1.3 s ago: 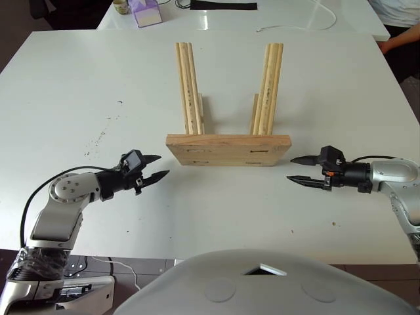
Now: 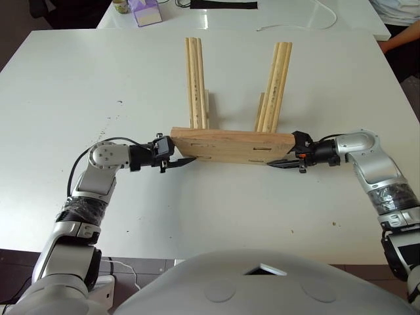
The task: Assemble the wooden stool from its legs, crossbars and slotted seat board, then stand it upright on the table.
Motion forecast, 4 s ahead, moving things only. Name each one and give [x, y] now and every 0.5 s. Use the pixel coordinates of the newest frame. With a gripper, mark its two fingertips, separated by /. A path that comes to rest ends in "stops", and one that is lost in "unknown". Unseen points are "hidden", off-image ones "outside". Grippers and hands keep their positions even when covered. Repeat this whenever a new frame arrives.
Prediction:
wooden stool: [234, 116] [241, 111] [205, 72] [213, 64] [221, 61] [218, 61] [215, 62] stops
left gripper: [188, 144]/[196, 158] [187, 140]/[192, 151] [134, 66]/[132, 60] [150, 50]/[148, 40] [162, 43]/[160, 32] [121, 40]/[117, 22] [90, 39]/[83, 16] outside outside
right gripper: [271, 149]/[266, 163] [286, 150]/[284, 161] [259, 108]/[258, 105] [271, 55]/[275, 44] [287, 45]/[291, 33] [304, 37]/[309, 17] [316, 31]/[322, 5] outside outside

